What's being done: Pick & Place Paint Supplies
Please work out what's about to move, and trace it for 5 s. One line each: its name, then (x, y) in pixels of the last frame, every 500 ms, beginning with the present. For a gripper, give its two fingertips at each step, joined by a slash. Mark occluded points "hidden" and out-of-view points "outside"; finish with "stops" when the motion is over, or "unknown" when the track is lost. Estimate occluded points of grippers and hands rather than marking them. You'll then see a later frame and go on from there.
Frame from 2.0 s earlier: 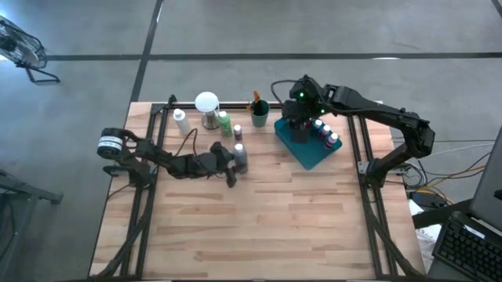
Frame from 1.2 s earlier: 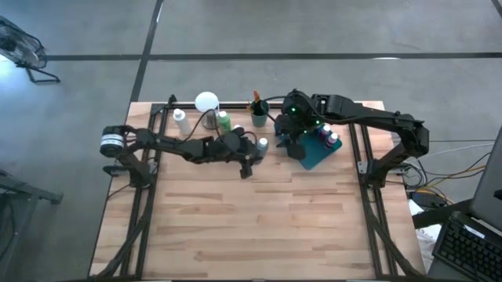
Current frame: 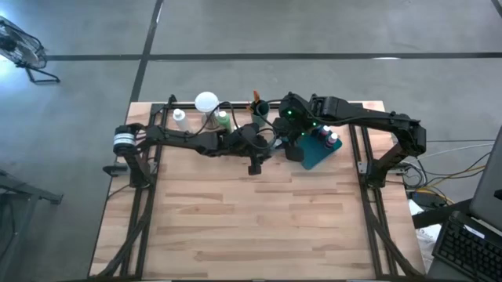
grey paint bottle: (271, 150) (272, 148) (272, 148) (273, 147) (280, 135) (288, 122) stops
robot's left gripper: (269, 146)/(270, 156) (270, 143)/(271, 154) (270, 144)/(272, 154) (270, 141)/(272, 154) (260, 135)/(265, 153) (254, 136)/(260, 153) (251, 129)/(260, 146) stops
robot's right gripper: (276, 149)/(275, 140) (276, 147)/(275, 141) (276, 147)/(275, 142) (277, 148)/(276, 142) (281, 141)/(281, 135) (291, 120)/(292, 114) (291, 120)/(292, 115) (291, 118)/(292, 113) (290, 120)/(291, 115) (287, 120)/(288, 116) (286, 121)/(286, 116)

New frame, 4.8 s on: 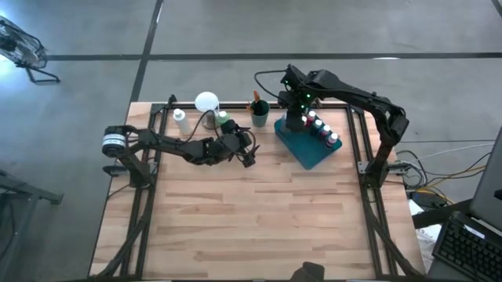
robot's left gripper: (250, 128)/(259, 144) (249, 128)/(259, 144) (249, 128)/(259, 144) (249, 128)/(259, 144) (249, 128)/(259, 144) (249, 128)/(259, 144) (249, 128)/(259, 144) (249, 128)/(259, 145) (248, 130)/(257, 146) (241, 123)/(251, 139) (208, 112)/(223, 126)
robot's right gripper: (286, 121)/(286, 117) (285, 121)/(286, 116) (285, 121)/(286, 117) (285, 122)/(285, 118) (285, 123)/(285, 118) (285, 124)/(286, 119) (284, 125)/(285, 118) (283, 124)/(285, 116) (281, 121)/(283, 109) (286, 104)/(290, 92) (293, 101)/(297, 91)

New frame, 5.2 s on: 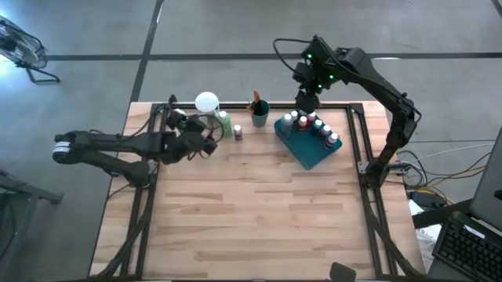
robot's left gripper: (198, 114)/(214, 127) (185, 132)/(202, 140) (176, 138)/(192, 144) (171, 135)/(187, 138) (168, 133)/(184, 135) (171, 129)/(187, 130) (173, 127)/(190, 127) (169, 125)/(185, 125) (167, 123)/(184, 122) (169, 121)/(185, 120) (169, 119)/(185, 117)
robot's right gripper: (295, 100)/(299, 90) (296, 98)/(299, 90) (292, 94)/(294, 87) (286, 91)/(288, 85) stops

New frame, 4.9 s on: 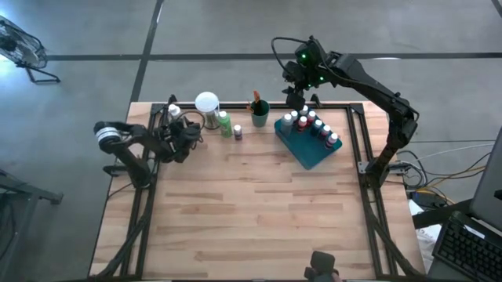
white paint bottle: (177, 118) (177, 117) (186, 118) (201, 136) (219, 161) (247, 161) (265, 157) (270, 154) (274, 151) stops
robot's left gripper: (168, 119)/(184, 117) (172, 118)/(181, 117) (182, 119)/(190, 119) (198, 134)/(205, 138) (217, 158)/(221, 164) (245, 158)/(247, 166) (265, 152)/(267, 161) (271, 147)/(272, 156) (274, 145)/(275, 153) stops
robot's right gripper: (282, 92)/(285, 83) (282, 91)/(285, 83) (283, 91)/(285, 85) (286, 97)/(287, 93) (284, 116)/(283, 114) (277, 137)/(277, 133) (280, 147)/(278, 139) (280, 148)/(277, 138) (279, 148)/(277, 138) (280, 147)/(279, 139) (282, 146)/(281, 139)

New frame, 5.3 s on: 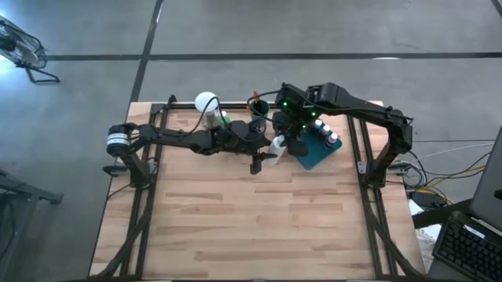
white paint bottle: (275, 150) (275, 151) (276, 151) (276, 151) (277, 151) (287, 143) (297, 136) (301, 136) (300, 131) (298, 132) (296, 134)
robot's left gripper: (276, 145)/(277, 154) (275, 146)/(276, 154) (275, 146)/(276, 155) (275, 145)/(276, 155) (274, 137)/(277, 154) (259, 130)/(266, 148) (249, 128)/(258, 144) (238, 128)/(247, 142) (224, 123)/(235, 137) stops
robot's right gripper: (281, 147)/(279, 139) (280, 146)/(279, 140) (280, 146)/(279, 140) (280, 146)/(279, 140) (281, 146)/(280, 141) (289, 139)/(289, 133) (304, 132)/(305, 127) (307, 131)/(308, 126) (305, 129)/(307, 124) (300, 130)/(302, 126) (298, 131)/(299, 127)

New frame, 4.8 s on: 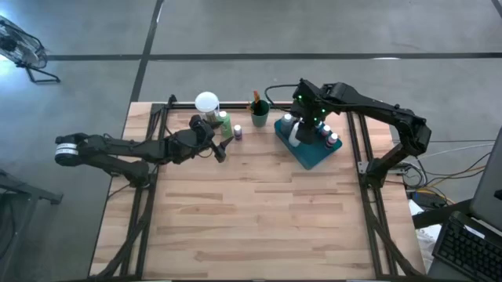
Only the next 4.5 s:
robot's left gripper: (223, 122)/(233, 136) (223, 122)/(233, 136) (223, 122)/(233, 136) (223, 122)/(233, 136) (223, 123)/(234, 136) (223, 123)/(234, 136) (223, 123)/(234, 137) (223, 123)/(234, 136) (232, 137)/(240, 152) (233, 143)/(243, 153)
robot's right gripper: (299, 130)/(300, 125) (297, 130)/(299, 126) (297, 132)/(299, 128) (295, 132)/(297, 128) (295, 132)/(297, 127) (295, 132)/(297, 127) (295, 134)/(298, 125) (296, 125)/(300, 116) (303, 112)/(306, 105) (304, 111)/(307, 105)

